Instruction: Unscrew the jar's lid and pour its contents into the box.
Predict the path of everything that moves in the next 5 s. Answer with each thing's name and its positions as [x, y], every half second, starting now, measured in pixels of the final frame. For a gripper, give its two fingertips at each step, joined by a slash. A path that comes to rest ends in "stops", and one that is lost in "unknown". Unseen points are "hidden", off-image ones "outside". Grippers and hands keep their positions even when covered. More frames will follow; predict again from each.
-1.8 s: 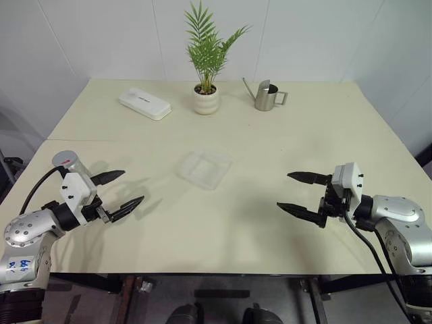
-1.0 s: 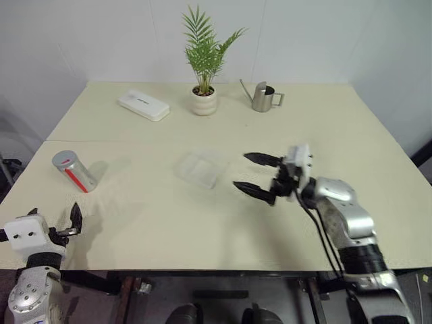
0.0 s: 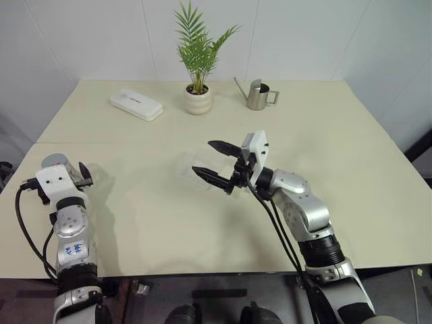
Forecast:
silver jar with red stripe: [67, 176] [80, 167] [165, 164] [181, 169] [186, 178] [191, 186] [186, 180] [184, 176] [182, 171] stops
gray lid with red mark: [55, 163] [73, 154] [160, 147] [176, 153] [182, 161] [188, 169] [183, 163] [180, 158] [178, 154] stops
left gripper: [45, 169]/[80, 162] [62, 161]/[90, 156] [161, 150]/[180, 160] [179, 159]/[193, 173] [190, 168]/[201, 184] [200, 177]/[210, 195] [195, 170]/[205, 187] [192, 165]/[203, 181] [189, 159]/[200, 175] stops
right gripper: [207, 142]/[192, 167] [212, 141]/[195, 164] [191, 127]/[172, 152] [175, 134]/[155, 160] [174, 147]/[166, 174] [172, 161]/[178, 188] [189, 141]/[191, 170] [211, 129]/[207, 156] [234, 117]/[223, 142] [199, 130]/[191, 159] [174, 133]/[166, 165]

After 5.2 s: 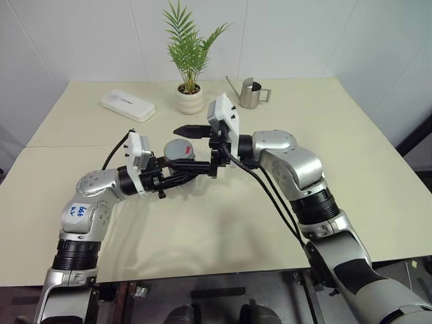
silver jar with red stripe: [182, 168] [182, 171] [183, 172] [183, 171] [184, 171] [184, 171] [185, 172] [186, 172] [167, 164] [166, 150] [161, 140]
gray lid with red mark: [178, 151] [178, 154] [179, 155] [179, 154] [180, 155] [180, 155] [181, 140] [182, 122] [274, 186] [275, 192] [283, 194]
left gripper: [188, 156]/[200, 171] [189, 159]/[200, 175] [190, 159]/[202, 175] [190, 159]/[202, 174] [190, 159]/[202, 175] [190, 160]/[203, 176] [191, 160]/[203, 176] [192, 161]/[205, 176] [171, 151]/[186, 165] [171, 138]/[186, 150] [165, 133]/[176, 144]
right gripper: [173, 132]/[164, 163] [228, 123]/[217, 147] [183, 132]/[173, 162] [171, 132]/[161, 162] [201, 124]/[192, 153] [184, 129]/[179, 160] [176, 124]/[172, 148] [171, 115]/[169, 130] [269, 179]/[262, 190] [278, 152]/[263, 171] [233, 149]/[226, 178]

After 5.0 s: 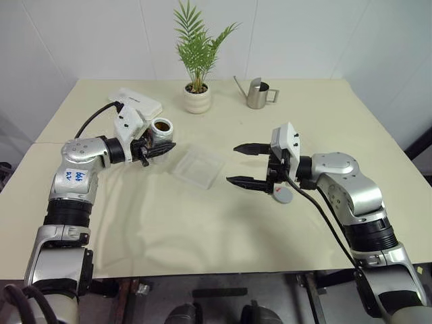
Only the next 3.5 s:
silver jar with red stripe: [161, 140] [180, 128] [186, 128] [172, 128] [90, 137] [82, 159] [79, 163] [80, 165]
left gripper: [165, 133]/[176, 144] [188, 128]/[197, 127] [193, 130]/[202, 123] [176, 126]/[185, 117] [78, 128]/[104, 129] [70, 151]/[95, 148] [65, 168]/[93, 174] [65, 181]/[95, 198]
right gripper: [233, 149]/[226, 178] [242, 155]/[232, 181] [243, 157]/[232, 181] [242, 157]/[231, 181] [246, 159]/[236, 182] [246, 156]/[235, 180] [245, 157]/[234, 182] [244, 158]/[235, 184]

